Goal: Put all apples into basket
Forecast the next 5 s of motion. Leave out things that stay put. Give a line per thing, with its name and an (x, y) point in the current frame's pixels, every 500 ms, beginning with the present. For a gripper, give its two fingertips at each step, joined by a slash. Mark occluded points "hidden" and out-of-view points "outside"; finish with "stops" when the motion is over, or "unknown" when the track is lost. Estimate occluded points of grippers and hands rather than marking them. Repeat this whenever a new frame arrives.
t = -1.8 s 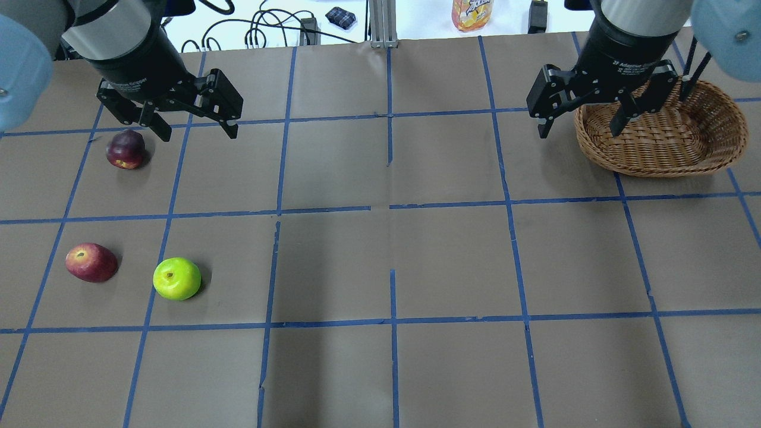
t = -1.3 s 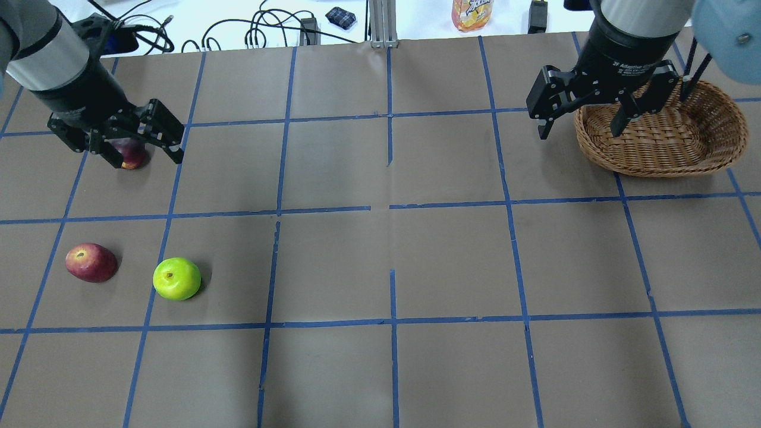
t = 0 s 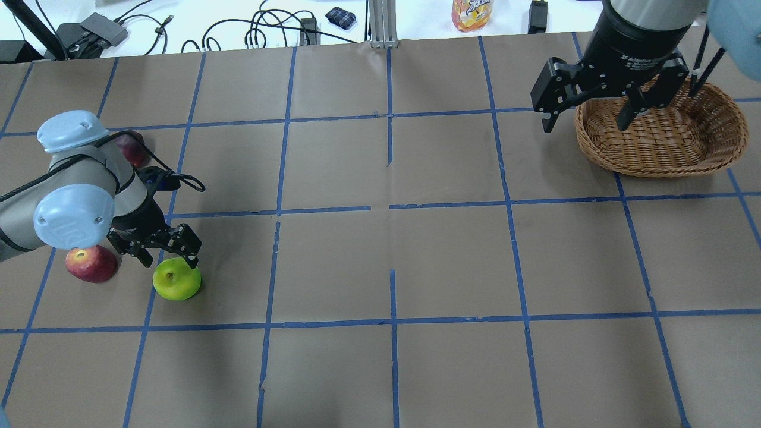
green apple: (177, 278) (177, 278) (175, 274) (220, 230) (283, 178) (364, 184) (383, 203) stops
robot's left gripper: (154, 264)/(195, 265) (165, 280)/(204, 281) (166, 282)/(202, 283) (184, 232)/(223, 230) (267, 184)/(307, 177) (352, 192)/(388, 181) (367, 211)/(404, 201) (338, 184)/(378, 168) (225, 160)/(270, 148) (115, 175)/(161, 176) (57, 218)/(99, 223)
robot's right gripper: (548, 128)/(616, 126) (551, 123)/(621, 121) (559, 117)/(632, 116) (553, 141)/(623, 139) (553, 154)/(623, 152) (558, 155)/(627, 155) (555, 161)/(619, 162) (544, 156)/(602, 158) (489, 150)/(542, 156) (415, 172)/(462, 181) (383, 189)/(426, 199)

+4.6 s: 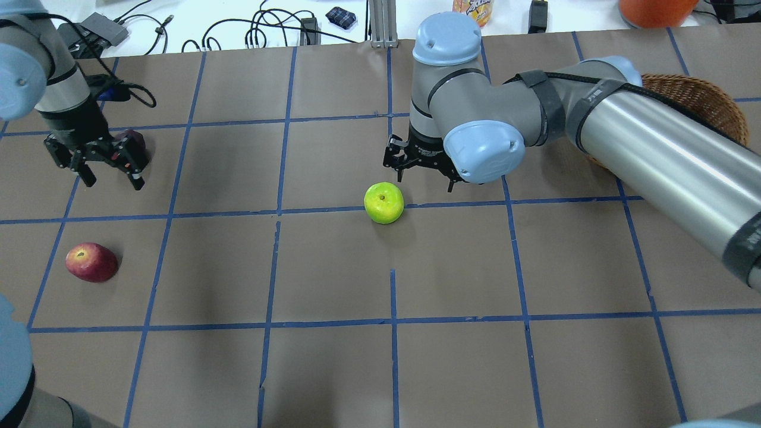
green apple: (383, 203) (383, 203) (383, 203) (383, 203) (383, 200) (418, 169) (518, 121) (653, 99) (710, 116) (708, 123) (703, 128)
red apple: (92, 263) (93, 264) (94, 266) (95, 266) (96, 262) (132, 238) (214, 201) (317, 180) (374, 197) (380, 203) (382, 204)
robot's left gripper: (94, 186)/(138, 189) (58, 229)/(100, 235) (77, 258)/(116, 264) (72, 260)/(111, 268) (76, 262)/(111, 269) (108, 239)/(140, 243) (197, 201)/(234, 198) (305, 180)/(341, 172) (358, 201)/(391, 194) (358, 200)/(400, 191) (291, 153)/(335, 144)
robot's right gripper: (403, 179)/(448, 189) (377, 189)/(420, 199) (369, 193)/(411, 202) (362, 196)/(403, 204) (364, 199)/(404, 207) (383, 174)/(421, 183) (498, 103)/(542, 113) (640, 98)/(687, 100) (688, 115)/(732, 112) (687, 123)/(729, 120) (683, 125)/(728, 121)

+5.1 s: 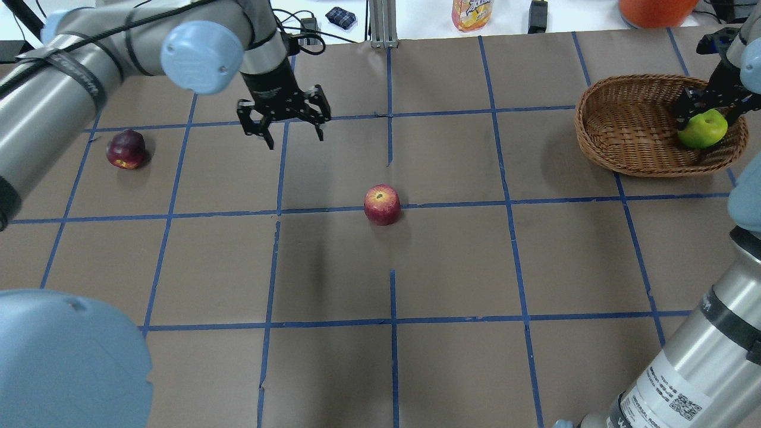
red apple: (382, 204) (382, 204) (382, 204) (382, 204) (382, 204) (382, 204) (397, 192) (436, 158) (475, 124) (535, 120) (599, 120)
dark purple-red apple: (126, 149) (126, 149) (126, 149) (126, 149) (131, 144) (137, 139) (165, 138) (231, 144) (296, 150) (334, 166) (367, 184)
robot's left gripper: (278, 148)/(323, 140) (166, 121)/(210, 122) (106, 127)/(145, 135) (99, 142)/(135, 151) (103, 145)/(139, 154) (109, 143)/(139, 151) (143, 128)/(176, 136) (201, 130)/(236, 131) (277, 152)/(313, 148) (366, 182)/(401, 179) (373, 208)/(408, 205)
robot's right gripper: (683, 125)/(728, 121) (664, 105)/(711, 104) (519, 100)/(566, 106) (413, 142)/(458, 153) (372, 183)/(415, 193) (366, 196)/(407, 204) (362, 205)/(402, 212) (368, 195)/(402, 201) (444, 128)/(480, 137) (587, 103)/(625, 107) (630, 113)/(668, 116)

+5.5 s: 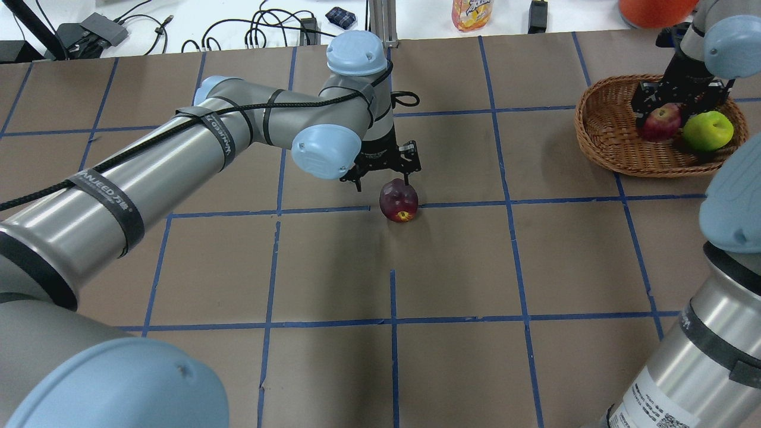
dark purple-red apple: (398, 201) (397, 202) (396, 202) (396, 202) (396, 202) (398, 203) (401, 203) (403, 197) (464, 141) (562, 99) (628, 99)
robot's left gripper: (362, 189)/(405, 183) (304, 152)/(356, 143) (221, 161)/(277, 154) (204, 157)/(261, 155) (197, 146)/(255, 145) stops
robot's right gripper: (642, 123)/(679, 123) (640, 129)/(684, 130) (595, 106)/(642, 109) (461, 121)/(508, 123) (394, 163)/(439, 164) (383, 188)/(425, 188) (381, 202)/(422, 202) (384, 206)/(419, 206) (427, 148)/(464, 151) (547, 88)/(588, 93) (612, 98)/(651, 104)

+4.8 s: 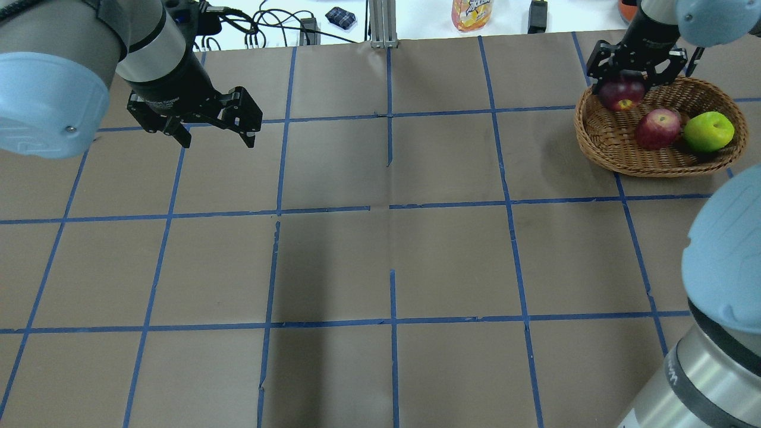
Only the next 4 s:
dark purple-red apple: (621, 90) (633, 109) (624, 124) (616, 130) stops
robot's right gripper: (596, 91)/(637, 96) (611, 111)/(649, 116) (603, 124)/(640, 130) (603, 121)/(647, 128) (603, 96)/(656, 103) (547, 116)/(610, 120) (539, 147)/(606, 150) (533, 153)/(600, 158) (531, 158)/(597, 163)

